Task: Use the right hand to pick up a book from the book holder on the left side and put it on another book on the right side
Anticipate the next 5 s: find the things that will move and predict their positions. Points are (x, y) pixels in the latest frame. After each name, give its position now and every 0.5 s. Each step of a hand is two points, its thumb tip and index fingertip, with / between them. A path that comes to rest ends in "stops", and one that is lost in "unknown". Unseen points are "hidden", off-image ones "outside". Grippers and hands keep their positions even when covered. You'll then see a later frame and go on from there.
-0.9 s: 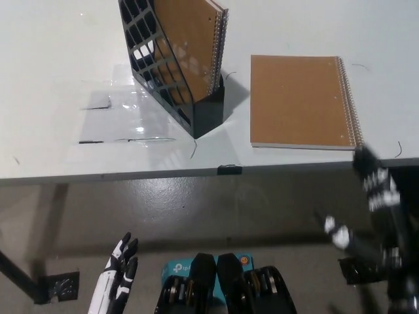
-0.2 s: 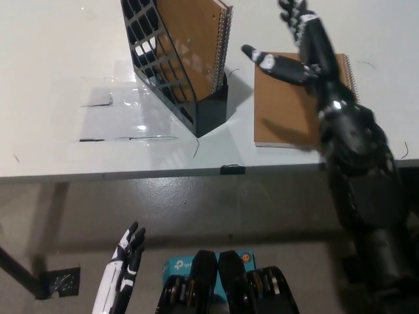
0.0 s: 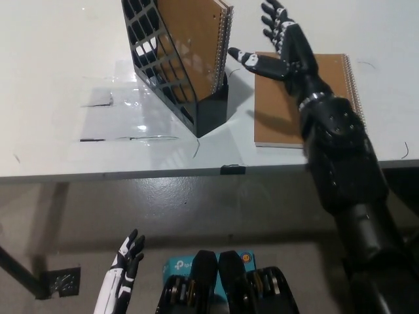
brown spiral notebook: (188, 38) (188, 38) (188, 38) (188, 38) (188, 35) (182, 21) (187, 6) (218, 2) (302, 0) (319, 47) (310, 92)
left hand: (141, 254)/(136, 230) (143, 262)/(139, 230) (143, 263)/(140, 230) (145, 264)/(141, 231) (145, 264)/(141, 232) (145, 263)/(142, 231) (145, 263)/(143, 230) (145, 263)/(143, 231) (143, 265)/(143, 234) (145, 271)/(143, 240) (147, 271)/(143, 241)
right hand: (229, 50)/(266, 0) (210, 52)/(245, 1) (197, 50)/(231, 0) (192, 58)/(228, 10) (206, 44)/(232, 22) (205, 18)/(225, 8) (218, 0)/(234, 0) (266, 0)/(283, 0) (354, 0)/(370, 0) (361, 0)/(373, 0) (350, 43)/(359, 27)

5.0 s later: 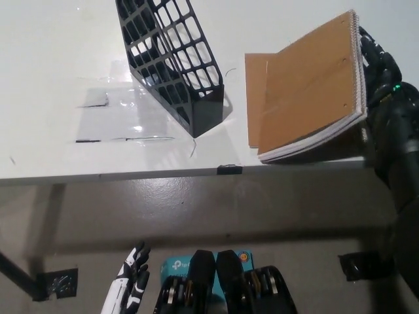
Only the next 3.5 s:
brown spiral notebook: (310, 92) (307, 86) (304, 90) (302, 96) stops
left hand: (147, 271)/(143, 241) (147, 272)/(143, 242) (146, 273)/(143, 243) (144, 273)/(143, 245) (142, 270)/(145, 241) (143, 258)/(146, 229) (142, 258)/(145, 229) (139, 273)/(144, 243)
right hand: (350, 43)/(359, 27) (354, 28)/(377, 16) outside outside (370, 122)/(412, 72) (326, 224)/(384, 147) (301, 276)/(345, 197) (299, 311)/(326, 245)

